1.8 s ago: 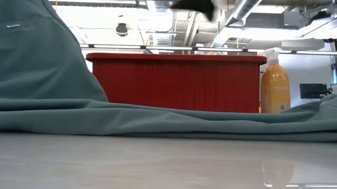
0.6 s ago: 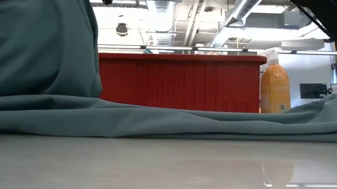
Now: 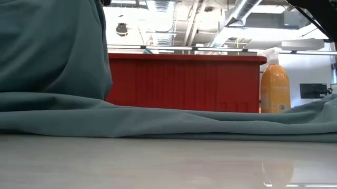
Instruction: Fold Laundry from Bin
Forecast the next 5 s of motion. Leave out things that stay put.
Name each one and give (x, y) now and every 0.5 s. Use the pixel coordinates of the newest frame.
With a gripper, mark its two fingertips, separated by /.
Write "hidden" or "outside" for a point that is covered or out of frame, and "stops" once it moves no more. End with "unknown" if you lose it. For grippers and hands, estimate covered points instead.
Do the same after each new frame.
grey-green trousers: (108, 88) (121, 84) (179, 92) (181, 90) (183, 90) (186, 89) (187, 87) (187, 85) (201, 83) (218, 82) (232, 83)
robot's left gripper: outside outside outside outside (192, 43)/(200, 30) (182, 66)/(183, 66) (160, 75)/(160, 75) (127, 68)/(127, 68) (95, 62)/(95, 62) (89, 63)/(89, 63) (75, 67)/(75, 67)
robot's right gripper: outside outside outside outside outside outside outside outside outside (287, 3)/(283, 6) (330, 25)/(326, 28)

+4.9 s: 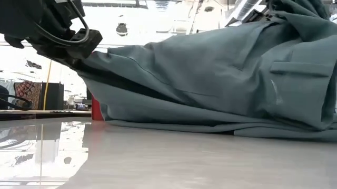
grey-green trousers: (232, 81) (234, 90) (237, 99) (240, 108) (240, 108) (240, 108) (242, 106) (247, 103) (252, 99) (254, 99) (252, 104)
robot's left gripper: (76, 68)/(76, 68) (72, 67)/(72, 67) (75, 68)/(75, 68) (83, 72)/(83, 72) (101, 69)/(101, 69) (97, 62)/(97, 62) (96, 56)/(96, 56) (98, 57)/(98, 57) (100, 55)/(100, 55) (99, 53)/(99, 53) (111, 57)/(111, 57)
robot's right gripper: (327, 22)/(323, 25) outside/(328, 43) outside/(336, 48) outside outside outside (335, 87)/outside (308, 97)/(310, 98) outside outside outside

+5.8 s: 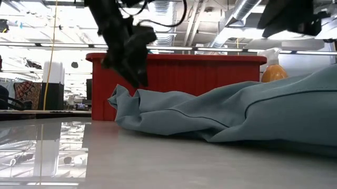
grey-green trousers: (247, 113) (208, 118) (168, 123) (168, 123) (168, 123) (168, 123) (170, 125) (171, 129) stops
robot's left gripper: (139, 89)/(146, 87) (80, 141)/(85, 139) outside outside outside outside outside outside outside outside outside
robot's right gripper: (257, 34)/(261, 44) (288, 72)/(285, 82) outside (203, 6)/(199, 20) (176, 37)/(173, 49) (183, 44)/(179, 55) (146, 69)/(146, 77) (109, 103)/(117, 119) (103, 89)/(114, 103) (101, 125)/(114, 137) (121, 132)/(126, 141)

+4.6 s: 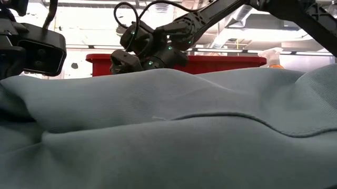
grey-green trousers: (171, 129) (171, 129) (171, 129) (180, 91) (118, 52) (134, 64) (174, 89) (176, 91) (182, 88) stops
robot's left gripper: outside outside outside (65, 40)/(65, 40) outside outside outside (192, 33)/(192, 33) (185, 71)/(184, 69) (158, 36)/(156, 26) outside
robot's right gripper: (103, 130)/(116, 142) (120, 137)/(124, 143) (114, 146)/(115, 147) (116, 24)/(117, 26) outside outside outside (310, 5)/(309, 7) (314, 80)/(315, 83) (314, 52)/(316, 57) outside

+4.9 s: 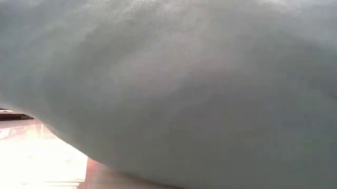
grey-green trousers: (182, 88) (182, 88) (215, 124) (279, 117) (281, 113) (282, 112) (282, 111) (282, 115) (282, 115) (282, 115) (277, 114)
robot's left gripper: outside outside outside outside outside (178, 24)/(181, 3) (230, 36)/(237, 18) (275, 105)/(291, 97) (268, 116)/(283, 110) (241, 28)/(250, 14) outside
robot's right gripper: outside outside outside (267, 145)/(267, 145) (294, 47)/(293, 47) outside outside outside outside outside (314, 121)/(314, 121)

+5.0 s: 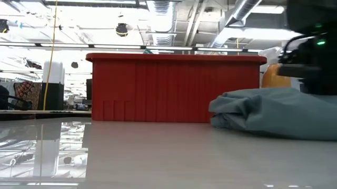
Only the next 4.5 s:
teal garment: hidden hidden hidden hidden hidden hidden hidden (175, 40) (219, 68) (295, 136)
robot's left gripper: outside outside outside (118, 17)/(116, 3) (136, 45)/(140, 38) (136, 49)/(142, 42) (135, 40)/(140, 31) (113, 7)/outside outside outside
robot's right gripper: (314, 121)/(314, 121) (293, 93)/(293, 93) (243, 48)/(243, 48) (181, 32)/(182, 34) (184, 69)/(190, 73) (171, 87)/(177, 89) (171, 54)/(172, 54) outside outside outside

